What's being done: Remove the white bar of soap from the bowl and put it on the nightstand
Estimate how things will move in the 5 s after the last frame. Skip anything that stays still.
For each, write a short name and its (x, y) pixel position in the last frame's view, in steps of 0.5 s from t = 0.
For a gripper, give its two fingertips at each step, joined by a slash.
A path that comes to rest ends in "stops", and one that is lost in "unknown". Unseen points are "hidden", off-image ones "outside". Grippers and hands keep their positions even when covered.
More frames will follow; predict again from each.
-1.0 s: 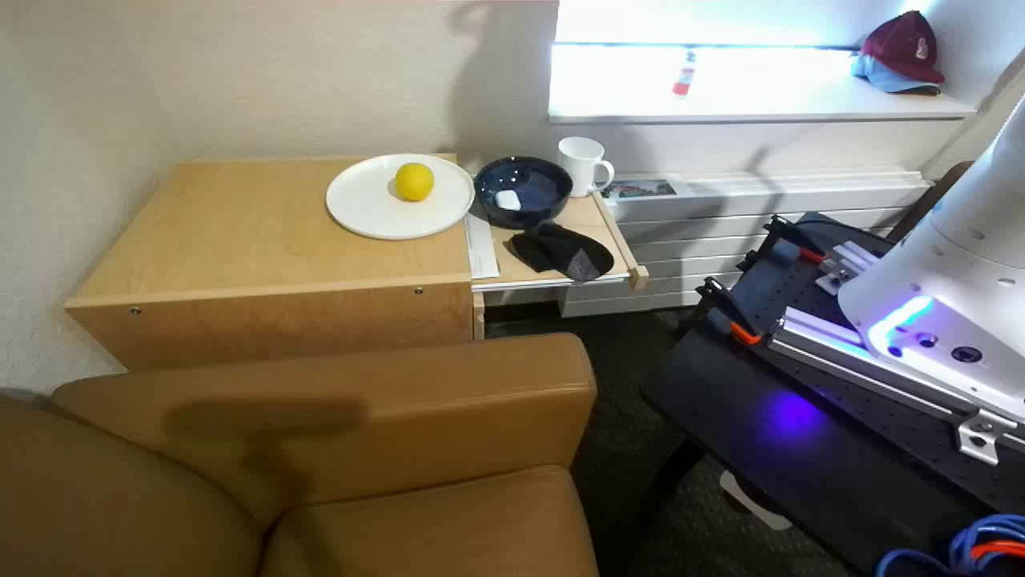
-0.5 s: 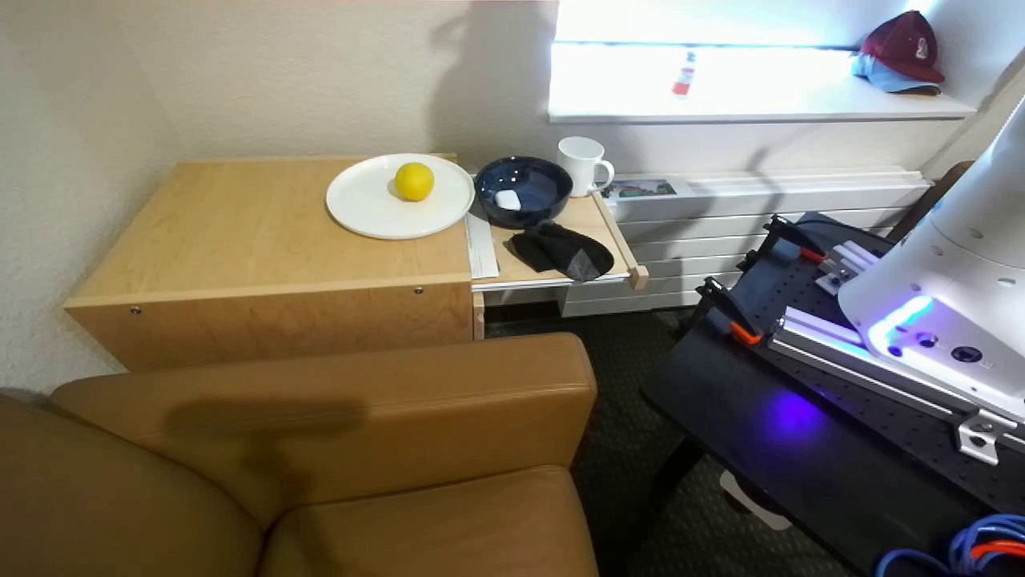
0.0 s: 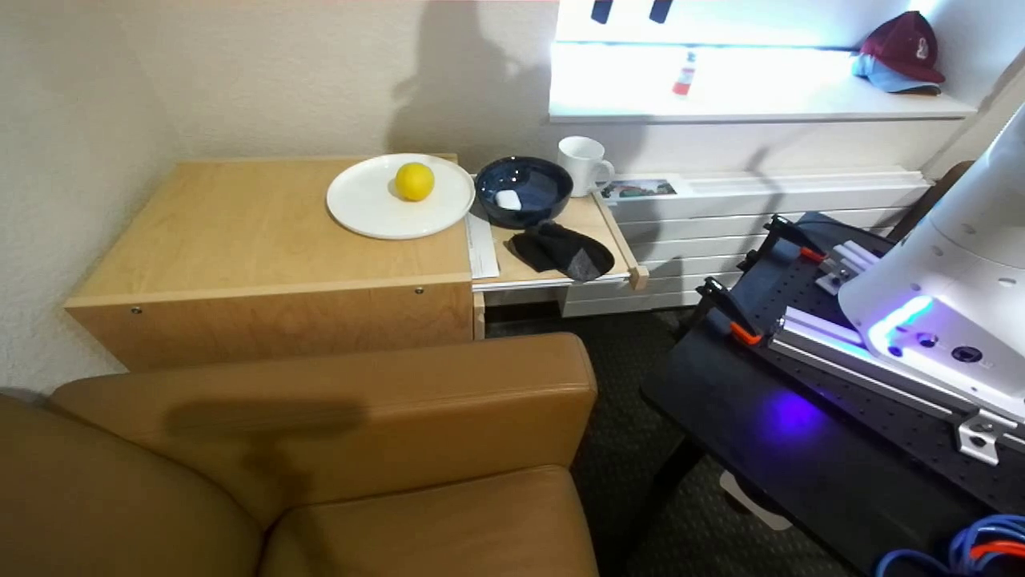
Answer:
gripper: (650, 19)/(599, 20) (596, 59)/(540, 57) (583, 112)/(530, 112) (545, 147)/(497, 139) (539, 151)/(491, 145) (541, 178)/(495, 175) (540, 184)/(495, 182) (542, 194)/(497, 192) (537, 199)/(494, 196) (534, 207)/(493, 203) (521, 205)/(499, 203)

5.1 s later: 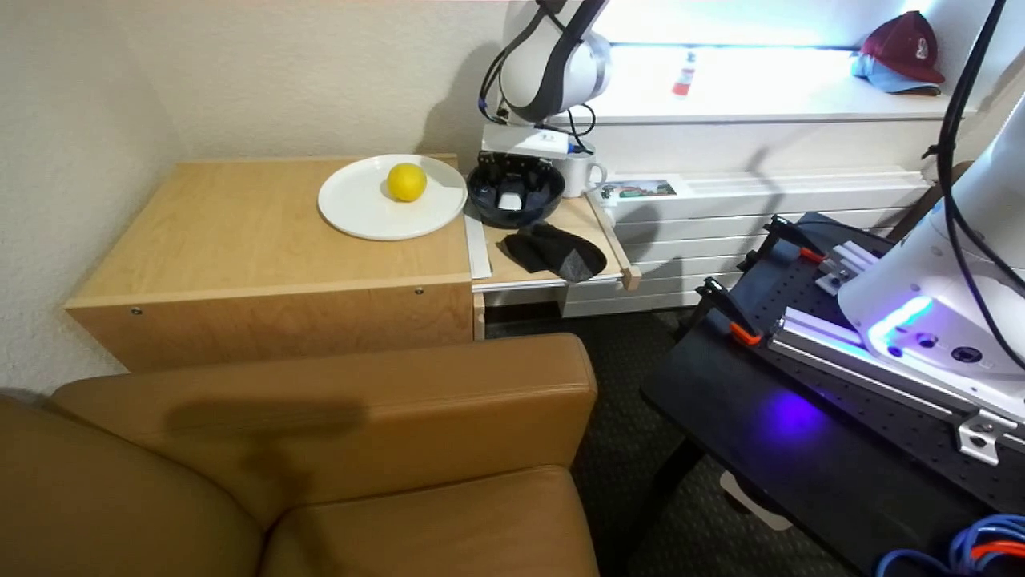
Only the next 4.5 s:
white bar of soap: (509, 200) (498, 173) (487, 146) (468, 145) (454, 178) (441, 210) (434, 225) (433, 237) (433, 250) (432, 256)
gripper: (521, 205)/(499, 203) (522, 197)/(499, 193) (514, 148)/(489, 142) (472, 156)/(440, 151) (473, 176)/(443, 176) (446, 216)/(417, 219) (451, 226)/(423, 230) (453, 247)/(426, 251) (449, 252)/(414, 255) (463, 246)/(410, 253)

